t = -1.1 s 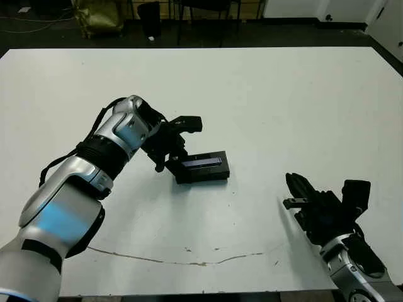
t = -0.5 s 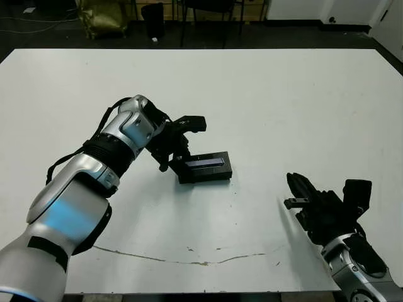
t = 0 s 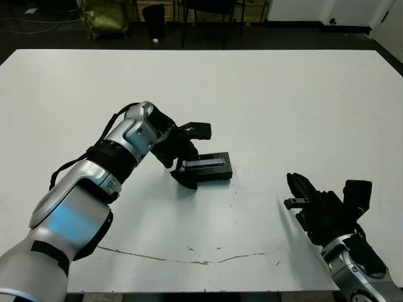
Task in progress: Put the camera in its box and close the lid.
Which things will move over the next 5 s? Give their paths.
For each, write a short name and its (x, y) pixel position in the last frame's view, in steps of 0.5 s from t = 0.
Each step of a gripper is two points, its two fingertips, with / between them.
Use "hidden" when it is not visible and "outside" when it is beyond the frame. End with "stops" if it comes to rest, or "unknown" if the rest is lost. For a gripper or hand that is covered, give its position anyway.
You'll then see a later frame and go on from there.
left gripper: (196, 189)/(198, 157) (200, 194)/(203, 154) (201, 191)/(205, 151) (200, 190)/(204, 151) (205, 188)/(207, 149) (208, 175)/(204, 137) (192, 143)/(175, 121) (143, 126)/(131, 121) (116, 126)/(112, 126) stops
right gripper: (288, 174)/(295, 173) (288, 174)/(295, 174) (287, 175)/(294, 175) (286, 176)/(292, 176) (285, 176)/(291, 176) (285, 176)/(291, 176) (284, 167)/(291, 166) (256, 135)/(262, 132) (223, 130)/(229, 127) (200, 152)/(205, 148) (214, 158)/(219, 155)

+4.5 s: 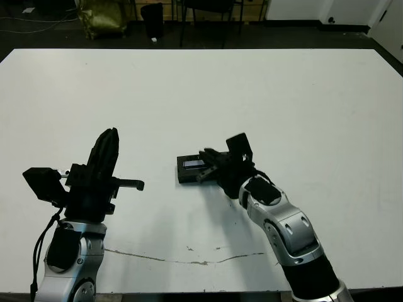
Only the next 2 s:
left gripper: (115, 128)/(111, 128) (116, 127)/(111, 128) (116, 127)/(111, 128) (109, 134)/(104, 135) (102, 140)/(97, 142)
right gripper: (200, 152)/(205, 148) (214, 158)/(219, 155) (228, 165)/(233, 162) (272, 163)/(279, 161) (314, 160)/(322, 160)

